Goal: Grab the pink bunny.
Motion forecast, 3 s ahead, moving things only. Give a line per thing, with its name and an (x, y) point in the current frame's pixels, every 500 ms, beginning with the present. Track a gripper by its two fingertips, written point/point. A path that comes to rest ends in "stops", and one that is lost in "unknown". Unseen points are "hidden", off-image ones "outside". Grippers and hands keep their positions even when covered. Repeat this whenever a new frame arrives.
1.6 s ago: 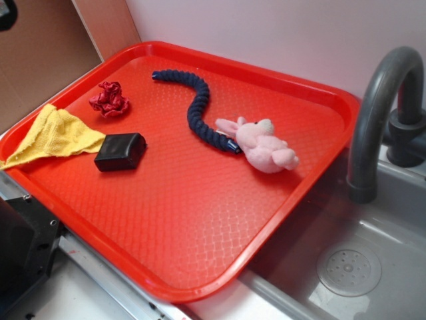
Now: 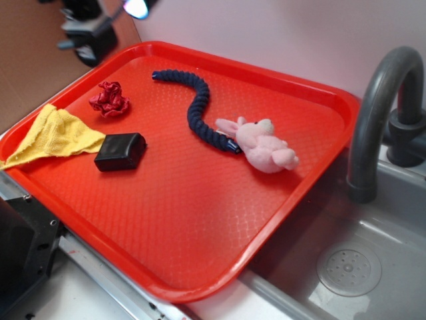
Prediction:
pink plush bunny: (261, 145) (261, 145) (261, 145) (263, 144) (266, 140) (245, 121) (123, 36)
robot's right gripper: (140, 22)/(109, 62) (214, 67)/(174, 104) (247, 104)/(211, 140) (280, 148)/(248, 186) (288, 157)/(262, 194) (273, 160)/(257, 183) (168, 34)/(168, 47)

